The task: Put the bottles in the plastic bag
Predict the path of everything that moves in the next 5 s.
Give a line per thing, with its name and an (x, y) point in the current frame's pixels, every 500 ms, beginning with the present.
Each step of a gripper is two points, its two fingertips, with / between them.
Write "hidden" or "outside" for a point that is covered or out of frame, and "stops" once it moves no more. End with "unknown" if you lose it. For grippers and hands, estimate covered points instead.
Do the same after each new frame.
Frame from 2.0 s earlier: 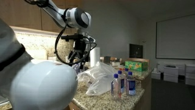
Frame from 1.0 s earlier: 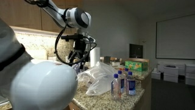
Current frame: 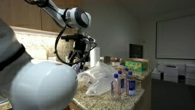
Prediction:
clear bottle with blue cap: hidden hidden hidden hidden hidden hidden hidden hidden hidden (79, 78) (83, 78)
gripper: (81, 69)/(71, 67) (81, 68)/(71, 67) (77, 66)/(72, 66) (77, 70)/(72, 69) (72, 69)/(67, 67) (69, 72)/(64, 70) (72, 74)/(68, 72) (73, 74)/(71, 73) (73, 74)/(71, 73) (78, 69)/(76, 69) (81, 72)/(80, 72)

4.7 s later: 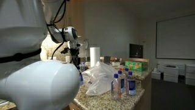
clear plastic bag: (97, 79) (98, 79) (100, 77) (101, 77) (102, 78) (101, 77) (100, 78) stops
clear bottle with blue cap: (79, 78) (86, 79) (97, 76) (103, 79) (100, 87) (99, 87) (99, 87) stops
gripper: (79, 69)/(77, 69) (83, 72)/(82, 72) (94, 69)/(93, 69) (100, 73)/(99, 73) (102, 77)/(100, 77) (99, 74)/(97, 74) (90, 74)/(88, 74) (86, 63)/(82, 65) (90, 57)/(84, 59) (106, 55)/(98, 56) (114, 56)/(105, 57)

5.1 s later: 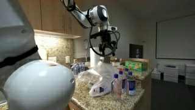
clear bottle with blue cap: (116, 87) (116, 87) (116, 87) (116, 87) (116, 87) (116, 87) (115, 87) (116, 82) (111, 75) (101, 68) (91, 62)
gripper: (114, 56)/(105, 57) (115, 56)/(106, 57) (120, 65)/(111, 65) (124, 73)/(113, 72) (122, 77)/(111, 75) (119, 80)/(112, 78) (117, 79)/(113, 78) (119, 75)/(115, 74) (115, 65)/(110, 65) (105, 49)/(101, 50) (93, 47)/(89, 48)

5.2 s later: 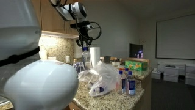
clear bottle with blue cap: (87, 59) (81, 71) (87, 76) (96, 77) (103, 79) (104, 82) (103, 83) (102, 84) stops
gripper: (88, 51)/(84, 51) (82, 63)/(78, 63) (85, 72)/(82, 73) (94, 69)/(92, 71) (98, 74)/(96, 76) (100, 76)/(96, 79) (101, 76)/(94, 81) (100, 76)/(92, 79) (93, 69)/(84, 71) (98, 59)/(90, 61) (117, 57)/(108, 59)

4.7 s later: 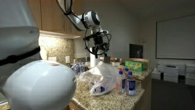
clear bottle with blue cap: (121, 83) (121, 83) (121, 83) (121, 83) (121, 83) (121, 83) (119, 75) (117, 66) (115, 56) (102, 57) (91, 59)
gripper: (106, 57)/(97, 58) (123, 61)/(114, 63) (128, 70)/(118, 71) (127, 71)/(118, 70) (126, 73)/(117, 72) (124, 75)/(118, 74) (123, 74)/(119, 74) (121, 67)/(118, 67) (115, 48)/(112, 49) (101, 43)/(98, 44) (91, 52)/(87, 52)

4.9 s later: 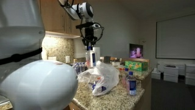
clear bottle with blue cap: (101, 88) (101, 88) (101, 88) (100, 86) (100, 86) (99, 87) (99, 87) (98, 86) (98, 85) (98, 87) (99, 88)
clear bottle with blue cap: (91, 58) (89, 68) (91, 75) (99, 75) (104, 75) (106, 79) (106, 81) (104, 80) (103, 81) (103, 82) (102, 83)
gripper: (92, 50)/(88, 51) (86, 63)/(83, 64) (90, 68)/(87, 69) (97, 67)/(94, 69) (102, 69)/(99, 71) (102, 74)/(100, 76) (104, 73)/(100, 76) (103, 66)/(97, 68) (99, 65)/(92, 66) (99, 60)/(91, 60) (110, 50)/(101, 51)

